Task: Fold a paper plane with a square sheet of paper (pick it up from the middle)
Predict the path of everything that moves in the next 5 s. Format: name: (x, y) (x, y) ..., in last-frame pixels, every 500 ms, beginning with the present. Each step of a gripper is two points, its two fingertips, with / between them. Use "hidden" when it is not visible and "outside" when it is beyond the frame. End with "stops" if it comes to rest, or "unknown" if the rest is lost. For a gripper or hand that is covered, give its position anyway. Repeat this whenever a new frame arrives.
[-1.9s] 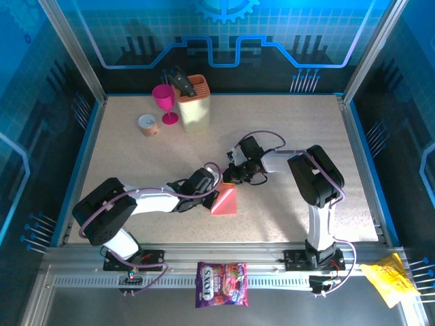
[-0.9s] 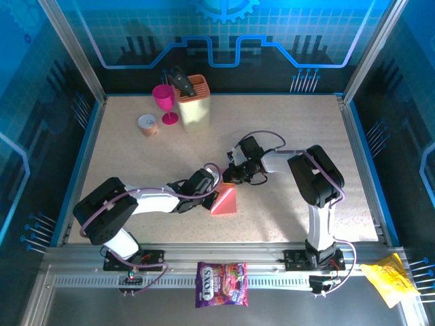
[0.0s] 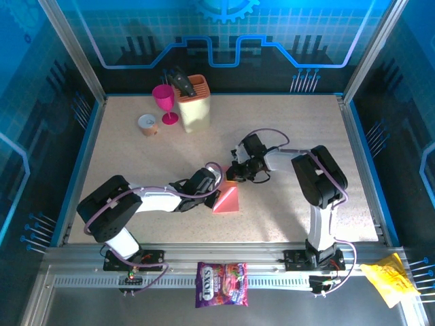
robot's left gripper: (216, 193)/(216, 193) (216, 192)/(216, 193) (216, 192)/(216, 193) (215, 192)/(216, 192) (213, 183)/(219, 186) (226, 199)/(227, 199) (224, 203)/(225, 203) (223, 204)/(223, 204) (215, 208)/(215, 208) (207, 211)/(207, 211) (218, 204)/(218, 204)
robot's right gripper: (227, 180)/(227, 180) (229, 184)/(229, 184) (224, 191)/(224, 191) (226, 194)/(226, 194) stops

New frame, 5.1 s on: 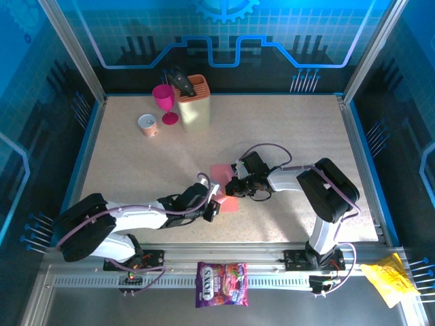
robot's right gripper: (226, 194)/(226, 194) (226, 194)/(226, 194) (227, 186)/(229, 186) (225, 193)/(225, 193) (222, 201)/(222, 201) (222, 199)/(222, 199) (226, 192)/(226, 192) (231, 187)/(231, 187) (242, 177)/(242, 177) (233, 180)/(233, 180) (223, 197)/(223, 197)

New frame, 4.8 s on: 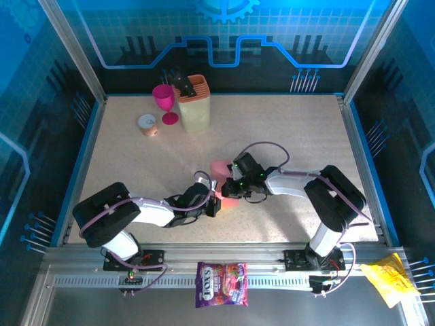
robot's left gripper: (219, 203)/(220, 203) (220, 203)/(220, 203) (220, 202)/(220, 202) (220, 202)/(220, 202) (219, 203)/(219, 203) (212, 212)/(212, 212) (212, 189)/(212, 189) (217, 187)/(217, 187) stops
robot's right gripper: (223, 194)/(223, 194) (227, 193)/(227, 193) (241, 178)/(241, 178) (233, 182)/(233, 182) (228, 187)/(229, 187) (228, 186)/(228, 186) (227, 185)/(227, 185) (227, 185)/(227, 185) (227, 185)/(227, 185) (235, 190)/(241, 191) (235, 197)/(241, 198)

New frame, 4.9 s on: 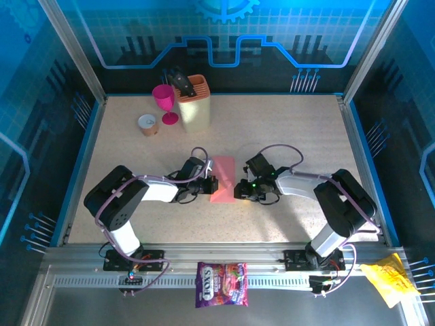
robot's right gripper: (235, 197)/(242, 198) (227, 196)/(232, 197) (223, 190)/(229, 191) (228, 180)/(235, 182) (228, 180)/(233, 182) (227, 178)/(231, 181) (218, 176)/(224, 178) (223, 178)/(227, 180) (225, 180)/(229, 182) (223, 178)/(227, 180) (228, 177)/(228, 177)

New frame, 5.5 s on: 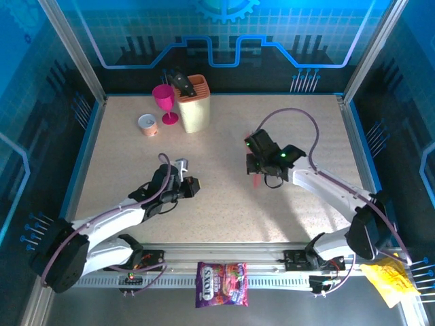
pink folded paper: (254, 160) (253, 180) (247, 184) (246, 184) (245, 184) (240, 183) (236, 182) stops
robot's left gripper: (199, 183)/(199, 183) (185, 184)/(186, 184) (191, 184)/(192, 183) (202, 179)/(202, 178) (216, 181)/(219, 180) (217, 184)/(222, 183) (221, 188)/(228, 186) (220, 198)/(230, 194) (221, 198)/(231, 194) (226, 197)/(236, 193) (226, 196)/(236, 192)
robot's right gripper: (255, 162)/(256, 162) (250, 183)/(251, 183) (234, 184)/(244, 184) (258, 186)/(259, 186) (256, 187)/(256, 187) (248, 189)/(248, 189) stops

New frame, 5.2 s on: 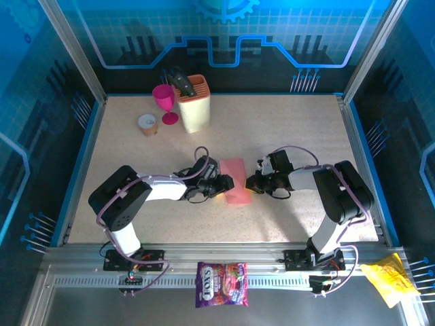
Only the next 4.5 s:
robot's right gripper: (245, 189)/(245, 189) (245, 189)/(245, 189) (245, 188)/(245, 188) (245, 188)/(245, 188) (245, 188)/(245, 188) (245, 186)/(247, 187) (229, 205)/(240, 200) (227, 206)/(239, 200) (232, 202)/(234, 200) (232, 201)/(233, 201)

